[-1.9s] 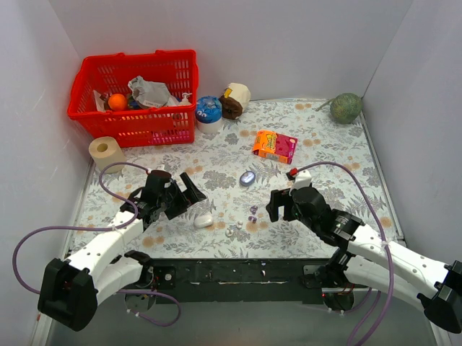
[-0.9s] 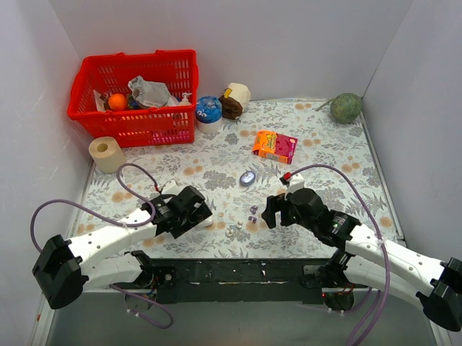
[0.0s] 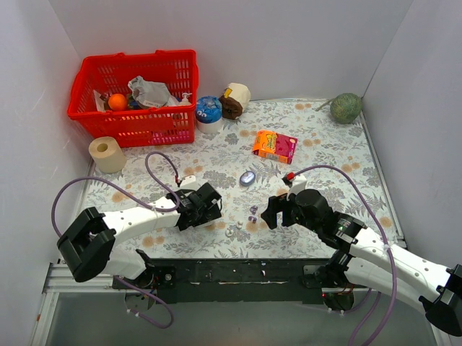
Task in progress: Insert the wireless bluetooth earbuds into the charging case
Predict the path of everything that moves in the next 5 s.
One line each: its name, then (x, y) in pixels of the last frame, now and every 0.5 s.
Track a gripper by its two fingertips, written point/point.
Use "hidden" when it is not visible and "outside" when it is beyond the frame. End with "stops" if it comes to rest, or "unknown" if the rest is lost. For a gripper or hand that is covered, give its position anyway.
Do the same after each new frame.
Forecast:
robot's left gripper: (189, 223)/(213, 214) (189, 225)/(213, 218) (193, 225)/(211, 220) (210, 208)/(227, 207) (231, 196)/(243, 212) (240, 190)/(250, 209) (241, 191)/(250, 211) (238, 190)/(248, 210) (238, 189)/(248, 208) stops
robot's right gripper: (262, 214)/(281, 206) (262, 214)/(281, 206) (264, 217)/(283, 209) (260, 205)/(280, 197) (246, 197)/(264, 184) (241, 200)/(258, 188) (241, 199)/(257, 189) (245, 193)/(260, 185) (242, 194)/(255, 186) (242, 193)/(249, 188) (246, 190)/(246, 190)

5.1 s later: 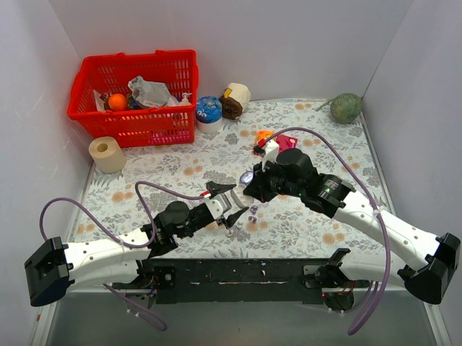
white charging case: (243, 196) (255, 185) (257, 189) (249, 197) (245, 198) (244, 198) (240, 197) (233, 196) (225, 194) (217, 197) (212, 198)
robot's left gripper: (236, 186)/(248, 206) (230, 180)/(249, 202) (241, 191)/(246, 212) (246, 192)/(248, 210) (247, 194)/(248, 207) (246, 194)/(248, 210) (247, 197)/(248, 207) (247, 199)/(248, 206) (231, 196)/(233, 202) (220, 200)/(222, 206) (216, 200)/(219, 206)
robot's right gripper: (246, 189)/(246, 189) (260, 177)/(260, 177) (259, 181)/(259, 181) (250, 188)/(250, 188) (246, 190)/(246, 190) (245, 190)/(245, 190) (244, 189)/(244, 189) (241, 194)/(247, 182) (254, 188)/(270, 175) (245, 227)/(255, 219) (241, 228)/(246, 224)

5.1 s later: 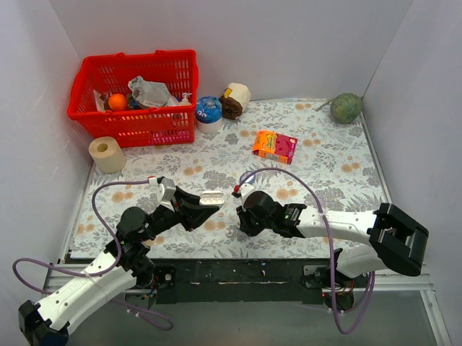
white charging case: (212, 198) (212, 198) (212, 199) (212, 199) (212, 199) (213, 199) (213, 199) (213, 199) (214, 199) (216, 201) (236, 208)
white earbud: (239, 225) hidden hidden hidden hidden hidden hidden hidden hidden (243, 197) (251, 224)
robot's left gripper: (216, 200)/(218, 206) (216, 200)/(219, 206) (216, 201)/(219, 206) (216, 201)/(219, 206) (216, 201)/(219, 206) (216, 201)/(219, 206) (217, 202)/(219, 207) (217, 202)/(220, 207) (217, 202)/(220, 207) (219, 203)/(222, 209) (240, 211)/(240, 217)
robot's right gripper: (241, 227)/(242, 226) (239, 229)/(239, 229) (242, 226)/(242, 226) (240, 225)/(244, 222) (236, 224)/(239, 220) (237, 222)/(241, 219) (238, 221)/(242, 217) (240, 218)/(243, 215) (244, 216)/(244, 215) (245, 198)/(245, 198) (255, 225)/(255, 225)

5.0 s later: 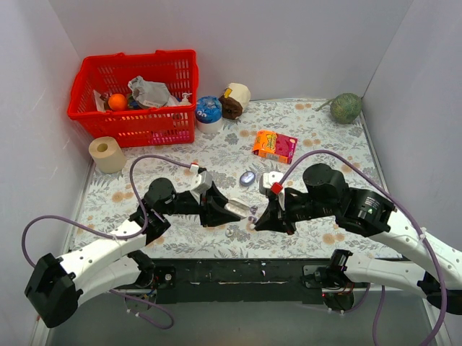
white charging case: (238, 208) (240, 212) (240, 213) (240, 212) (239, 210) (238, 207) (233, 202) (226, 203) (220, 207) (215, 209) (214, 209)
white earbud: (252, 226) (249, 223) (245, 215) (245, 215) (244, 213) hidden hidden hidden hidden hidden hidden
robot's left gripper: (240, 211)/(240, 218) (243, 215)/(242, 222) (244, 216)/(242, 223) (244, 214)/(243, 221) (244, 213)/(243, 220) (243, 209)/(242, 216) (239, 204)/(240, 212) (222, 207)/(223, 214) (222, 209)/(223, 216) stops
robot's right gripper: (255, 226)/(255, 226) (251, 222)/(251, 222) (247, 213)/(247, 213) (248, 215)/(248, 215) (247, 214)/(247, 214) (243, 215)/(244, 209) (261, 196)/(266, 189) (244, 232)/(247, 229) (234, 239)/(235, 238) (231, 238)/(231, 238) (227, 227)/(227, 227)

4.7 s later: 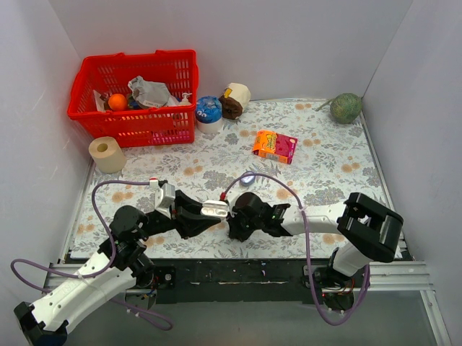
robot's right gripper: (230, 235)/(230, 235) (229, 222)/(229, 222) (235, 215)/(235, 215) (233, 223)/(233, 223) (226, 216)/(226, 216) (232, 209)/(232, 209) (232, 217)/(238, 215) (223, 212)/(232, 211) (223, 210)/(230, 209) (224, 210)/(231, 209) (220, 207)/(225, 206)

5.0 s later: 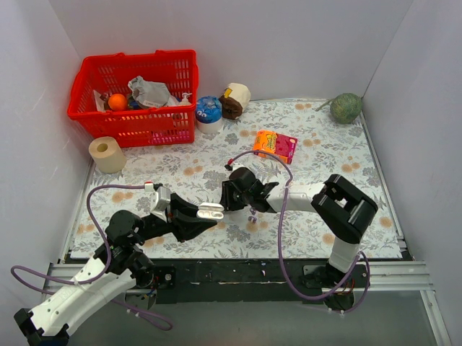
white charging case: (210, 211) (210, 211) (211, 211) (212, 211) (212, 211) (212, 211) (212, 212) (212, 212) (212, 212) (212, 212) (226, 203)
robot's left gripper: (215, 213)/(217, 220) (215, 213)/(217, 220) (216, 213)/(217, 220) (216, 213)/(218, 220) (216, 213)/(218, 220) (216, 213)/(218, 220) (217, 214)/(219, 220) (217, 214)/(219, 220) (217, 214)/(218, 220) (217, 214)/(218, 220) (228, 206)/(230, 212)
robot's right gripper: (220, 207)/(225, 206) (226, 207)/(234, 205) (235, 222)/(235, 222) (221, 220)/(221, 220) (224, 213)/(224, 213) (232, 213)/(232, 213) (239, 209)/(245, 207) (229, 206)/(235, 205) (227, 206)/(232, 205) (233, 206)/(233, 206) (257, 195)/(257, 195)

